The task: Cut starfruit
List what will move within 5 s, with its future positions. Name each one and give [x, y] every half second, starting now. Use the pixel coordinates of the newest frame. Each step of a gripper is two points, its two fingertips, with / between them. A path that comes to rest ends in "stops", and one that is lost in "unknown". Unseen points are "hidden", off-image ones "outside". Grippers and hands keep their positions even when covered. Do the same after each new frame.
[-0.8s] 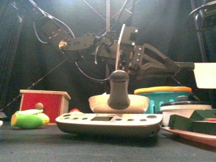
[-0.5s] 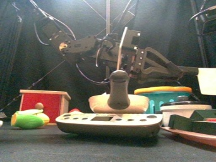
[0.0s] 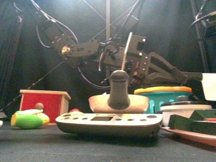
toy cleaver with white blade and dark handle: [207, 84] [207, 85] [208, 87] [208, 89] [209, 89] [212, 94] [209, 90] [209, 91] [209, 93] stops
left gripper: [187, 79]/[184, 77] [187, 80]/[185, 79] [188, 82]/[185, 80] [188, 83]/[185, 82] [189, 83]/[186, 82] [192, 90]/[189, 87] [188, 84]/[186, 82] [187, 85]/[185, 83] [188, 87]/[185, 85] [187, 88]/[185, 86] [186, 88]/[184, 86]

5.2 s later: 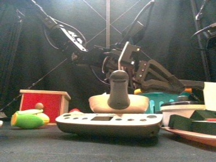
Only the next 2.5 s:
toy cleaver with white blade and dark handle: [208, 93] [210, 97] [210, 100] stops
left gripper: [185, 88]/[183, 86] [187, 92]/[185, 90] [187, 94]/[186, 92] stops

